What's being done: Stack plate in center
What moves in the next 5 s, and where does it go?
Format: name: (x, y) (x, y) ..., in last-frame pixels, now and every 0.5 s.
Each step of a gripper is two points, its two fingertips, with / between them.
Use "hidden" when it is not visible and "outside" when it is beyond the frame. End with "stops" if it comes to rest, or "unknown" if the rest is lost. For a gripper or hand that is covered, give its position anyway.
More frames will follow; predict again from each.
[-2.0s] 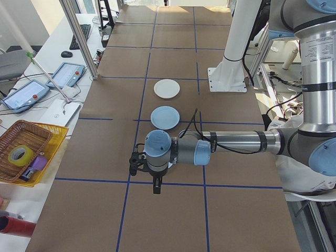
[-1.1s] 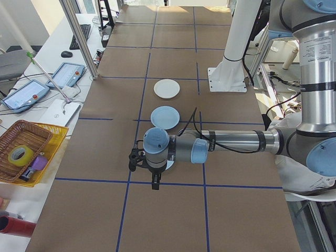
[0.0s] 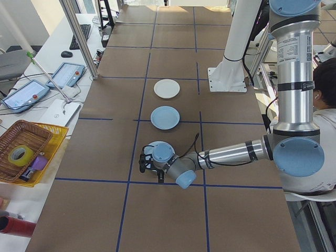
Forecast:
light blue plate: (159, 155) (161, 152) (163, 148) (164, 139) (163, 128) (162, 116) (163, 116) stops
robot gripper: (161, 183)/(161, 177) (162, 178)/(162, 173) (162, 173)/(162, 168) (164, 163)/(164, 158) (166, 149)/(166, 144) (169, 135)/(167, 131) (168, 124)/(167, 120) (167, 113)/(166, 109) (171, 107)/(169, 104) (174, 102)/(171, 99) (175, 97)/(173, 94)

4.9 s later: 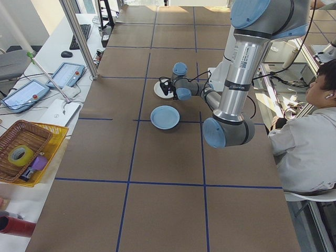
white plate: (166, 89) (165, 86) (164, 82) (164, 84) (164, 96) (164, 109) (165, 115) stops
robot gripper: (176, 98)/(173, 95) (174, 95)/(171, 92) (171, 92)/(169, 89) (169, 94)/(167, 91) (167, 110)/(165, 106) (165, 125)/(163, 121) (163, 134)/(162, 130) (162, 141)/(161, 136) (156, 156)/(157, 152) (151, 172)/(152, 168) (148, 186)/(150, 181)

